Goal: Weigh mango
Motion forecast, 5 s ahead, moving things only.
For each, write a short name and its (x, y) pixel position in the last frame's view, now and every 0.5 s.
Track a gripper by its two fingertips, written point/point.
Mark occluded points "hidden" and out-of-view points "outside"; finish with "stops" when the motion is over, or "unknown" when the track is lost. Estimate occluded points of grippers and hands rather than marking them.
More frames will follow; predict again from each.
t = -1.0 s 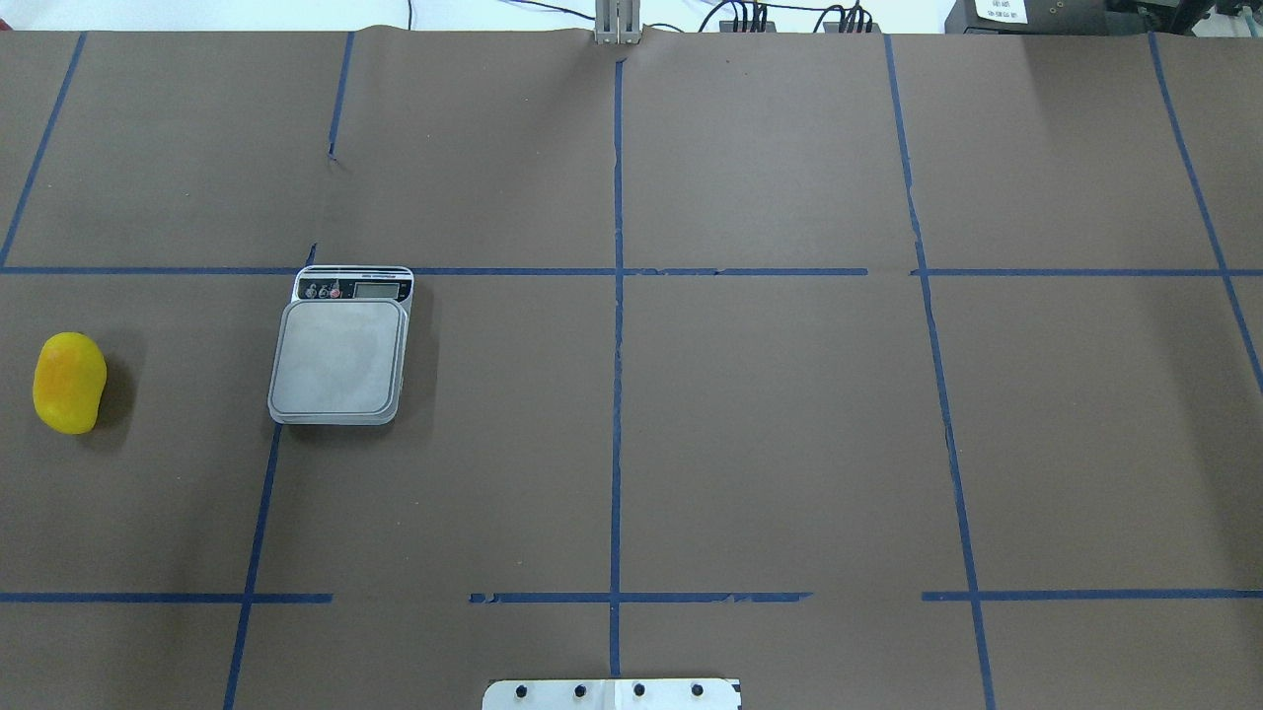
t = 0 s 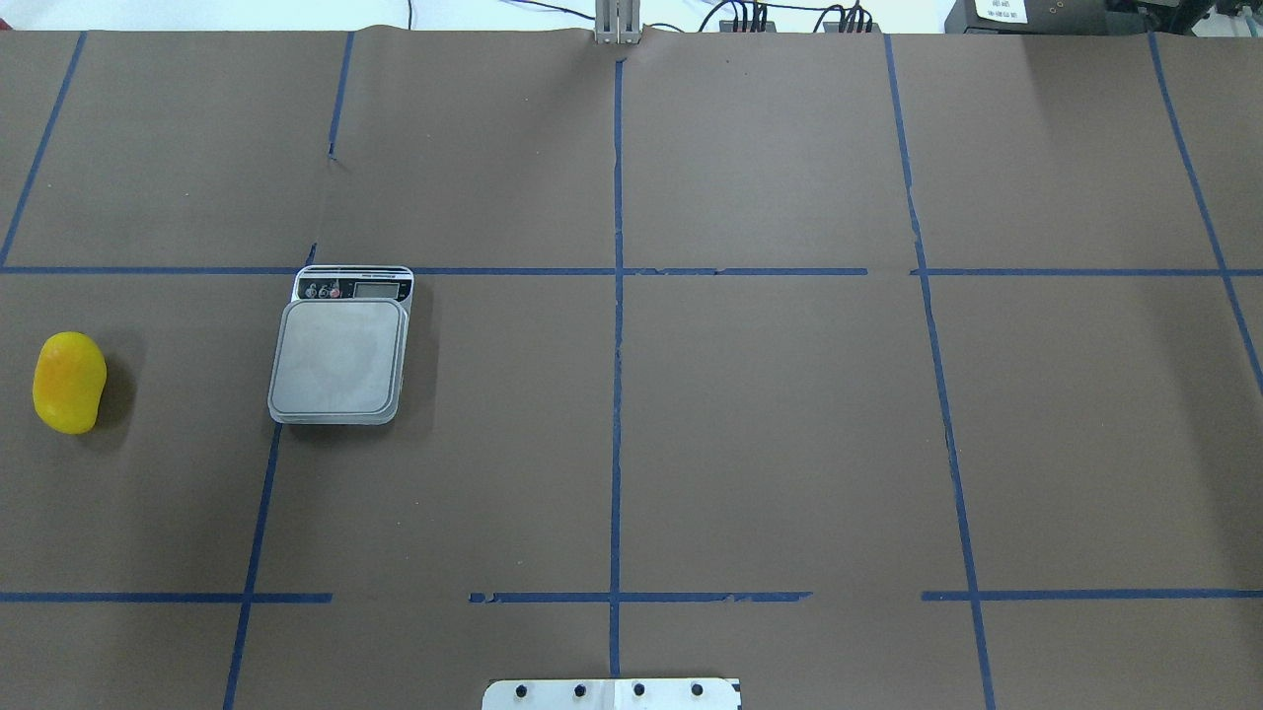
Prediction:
yellow mango: (69, 383) (69, 383) (69, 383) (69, 383) (71, 379) (86, 358) (175, 350) (263, 341) (324, 336) stops
black robot gripper: outside outside (79, 353)/(4, 349) (98, 378)/(17, 380) (106, 383)/(33, 384) (120, 360)/(49, 358) (206, 353)/(138, 350) (292, 345)/(227, 341) (348, 331)/(282, 328) (336, 305)/(261, 306) (326, 282)/(243, 286)

